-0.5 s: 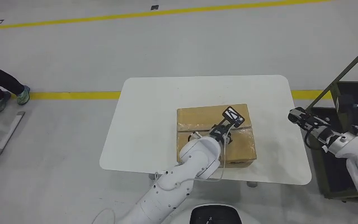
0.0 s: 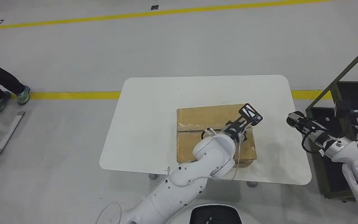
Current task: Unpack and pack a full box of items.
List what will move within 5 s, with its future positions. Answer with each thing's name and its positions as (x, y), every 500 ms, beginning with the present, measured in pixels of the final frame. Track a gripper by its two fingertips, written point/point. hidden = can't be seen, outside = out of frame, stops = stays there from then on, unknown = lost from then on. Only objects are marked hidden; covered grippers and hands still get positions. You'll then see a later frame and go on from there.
brown cardboard box: (215, 137) (215, 137) (215, 137) (215, 137) (215, 137) (216, 137) (216, 137) (216, 137) (219, 137) (212, 139) (206, 141)
robot's left gripper: (241, 123)/(244, 127) (193, 102)/(225, 120) (120, 110)/(158, 115) (104, 121)/(142, 122) (101, 119)/(139, 119) (107, 120)/(144, 121) (113, 115)/(150, 118) (124, 113)/(160, 118) (134, 112)/(170, 120) (135, 113)/(171, 121) (136, 114)/(174, 122)
robot's right gripper: (288, 113)/(288, 114) (279, 105)/(279, 105) (231, 110)/(231, 110) (208, 118)/(208, 118) (191, 128)/(191, 128) (190, 123)/(190, 123) (209, 124)/(209, 124) (239, 122)/(240, 122) (279, 115)/(279, 115) (260, 138)/(260, 138) (254, 126)/(254, 126)

